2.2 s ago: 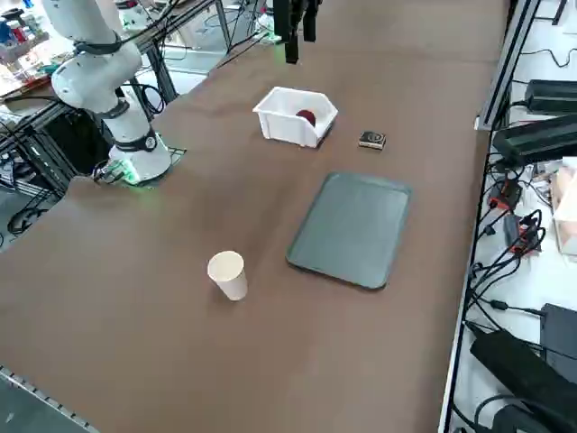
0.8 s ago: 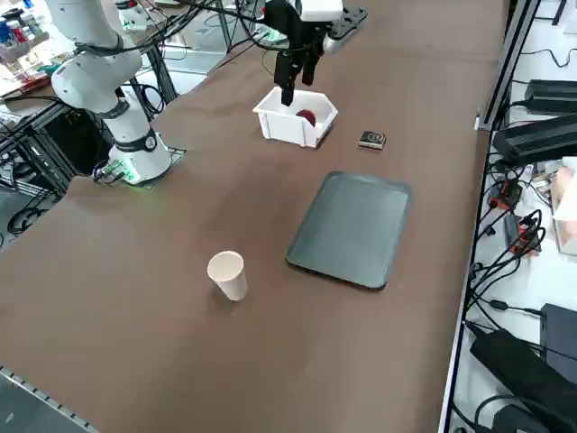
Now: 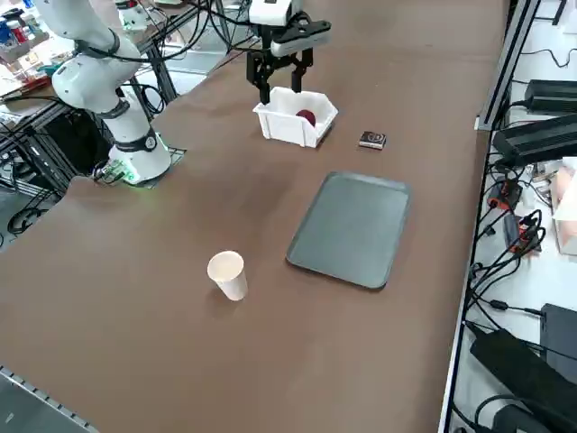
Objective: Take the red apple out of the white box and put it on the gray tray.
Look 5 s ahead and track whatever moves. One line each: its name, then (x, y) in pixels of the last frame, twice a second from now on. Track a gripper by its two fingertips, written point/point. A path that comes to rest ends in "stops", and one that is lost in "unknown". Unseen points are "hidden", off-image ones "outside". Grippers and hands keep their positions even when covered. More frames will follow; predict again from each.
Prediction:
gripper: (265, 103)/(297, 92) (267, 85)/(301, 80) (275, 76)/(308, 75) (281, 76)/(313, 80) (285, 78)/(316, 83) (286, 79)/(317, 84) (287, 87)/(315, 91) (285, 89)/(312, 93) (290, 101)/(316, 104) (292, 108)/(318, 111) (293, 111)/(319, 113)

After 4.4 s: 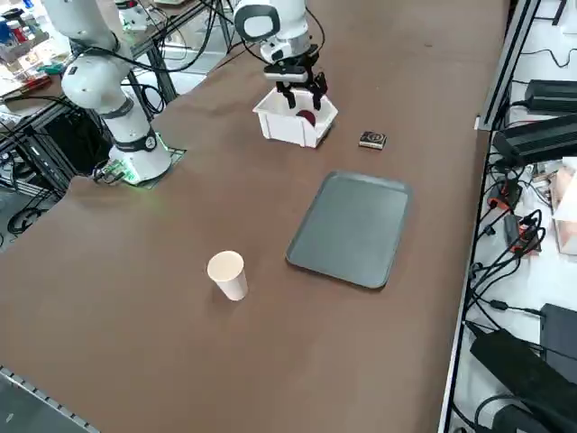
gripper: (293, 107)/(318, 109) (292, 110)/(318, 113) (294, 112)/(319, 115) (294, 111)/(319, 114) (291, 116)/(316, 119) (291, 117)/(315, 121) (289, 118)/(312, 123) stops

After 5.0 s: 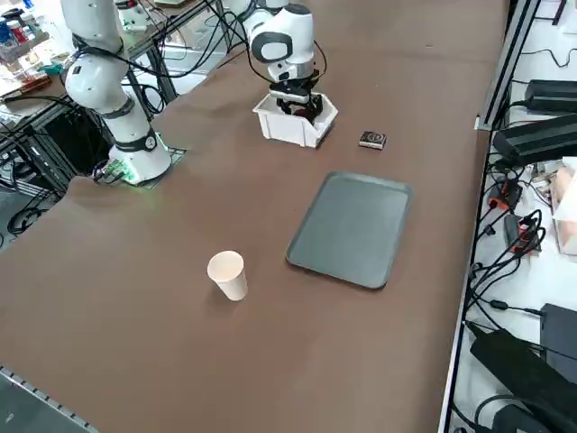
red apple: (303, 120) (303, 120) (303, 120) (305, 118) (307, 116) (311, 110) (315, 103) (318, 97) (324, 94) (328, 99) (326, 122)
gripper: (289, 121)/(312, 127) (289, 122)/(312, 127) (290, 122)/(312, 127) (291, 122)/(312, 127) (295, 118)/(316, 122) (304, 105)/(325, 110) (304, 101)/(326, 105) (306, 98)/(330, 100) (309, 91)/(335, 93) (315, 98)/(343, 96) (312, 126)/(340, 119)

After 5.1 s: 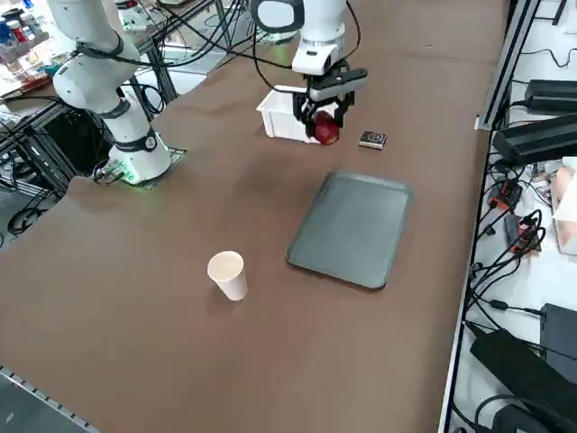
red apple: (325, 128) (331, 155) (336, 181) (339, 202) (340, 214) stops
gripper: (311, 135)/(339, 127) (316, 160)/(341, 146) (322, 190)/(343, 173) (329, 219)/(347, 200) (329, 226)/(347, 205) (329, 227)/(349, 204) (334, 225)/(355, 202) (345, 201)/(366, 176) (324, 149)/(348, 124) (290, 108)/(315, 85) (282, 103)/(308, 82)

